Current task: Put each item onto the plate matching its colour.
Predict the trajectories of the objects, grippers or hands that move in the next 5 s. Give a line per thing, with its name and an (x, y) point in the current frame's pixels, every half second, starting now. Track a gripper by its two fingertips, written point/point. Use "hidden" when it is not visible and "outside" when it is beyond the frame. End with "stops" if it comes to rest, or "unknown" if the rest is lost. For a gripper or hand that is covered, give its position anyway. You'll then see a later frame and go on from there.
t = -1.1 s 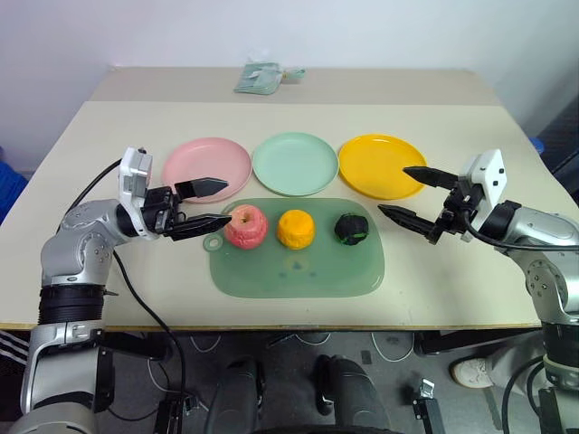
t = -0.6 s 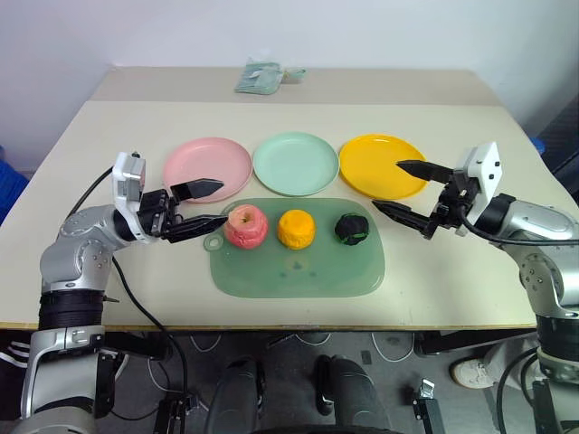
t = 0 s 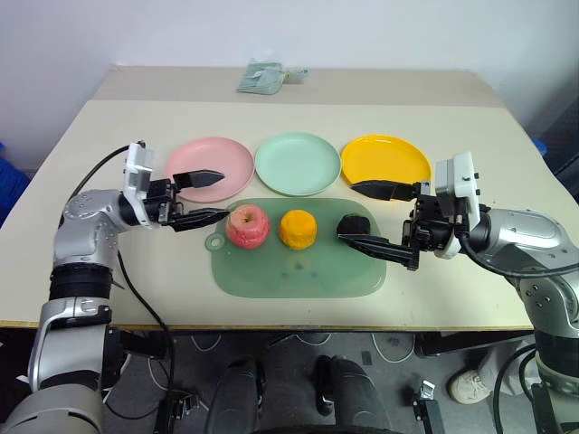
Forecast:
pink-red apple: (246, 226) (238, 205) (227, 178) (214, 159) (217, 154) (220, 151) (223, 148) (224, 146) (219, 146) (213, 146) (212, 146)
yellow round lump: (296, 229) (296, 229) (296, 229) (296, 229) (296, 229) (296, 229) (296, 229) (301, 224) (327, 198) (353, 172) (363, 163)
dark green round lump: (352, 229) (352, 229) (352, 229) (352, 229) (352, 229) hidden hidden hidden hidden (340, 227) (341, 227)
left gripper: (231, 212)/(225, 175) (236, 197)/(225, 169) (236, 173)/(216, 152) (225, 152)/(200, 137) (221, 148)/(193, 134) (219, 181)/(202, 158) (217, 213)/(210, 182) (218, 230)/(216, 194) (227, 215)/(219, 180) (235, 200)/(221, 166) (238, 198)/(224, 164)
right gripper: (337, 236)/(350, 186) (335, 231)/(350, 182) (333, 227)/(350, 178) (331, 223)/(349, 175) (327, 223)/(345, 176) (307, 222)/(325, 180) (287, 221)/(306, 183) (282, 222)/(301, 189) (307, 196)/(330, 170) (333, 170)/(358, 152) (340, 175)/(367, 156)

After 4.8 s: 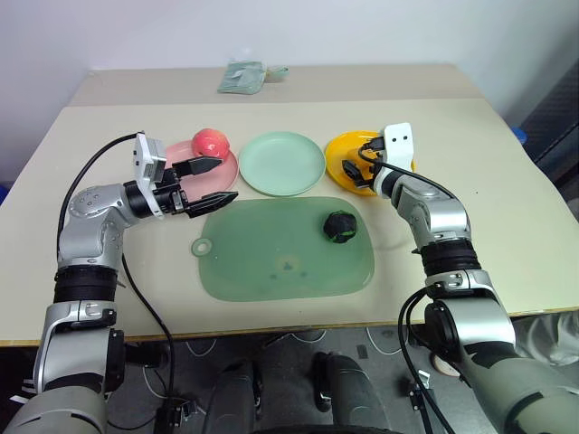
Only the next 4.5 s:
dark green round lump: (340, 227) (343, 227) (345, 228) (345, 228) (345, 228) (342, 224) (335, 213) (318, 172) (288, 145) (280, 160)
left gripper: (239, 193)/(223, 160) (237, 205)/(226, 170) (234, 216)/(229, 180) (233, 221)/(230, 184) (233, 215)/(228, 178) (232, 213)/(226, 177) (234, 213)/(228, 176) (233, 200)/(221, 167) (223, 182)/(202, 154) (223, 190)/(204, 157)
right gripper: (342, 161)/(370, 145) (338, 196)/(361, 173) (334, 230)/(353, 201) (331, 240)/(345, 214) (326, 225)/(341, 201) (322, 221)/(338, 198) (318, 216)/(331, 197) (304, 180)/(317, 161) (282, 154)/(300, 135) (300, 171)/(322, 149)

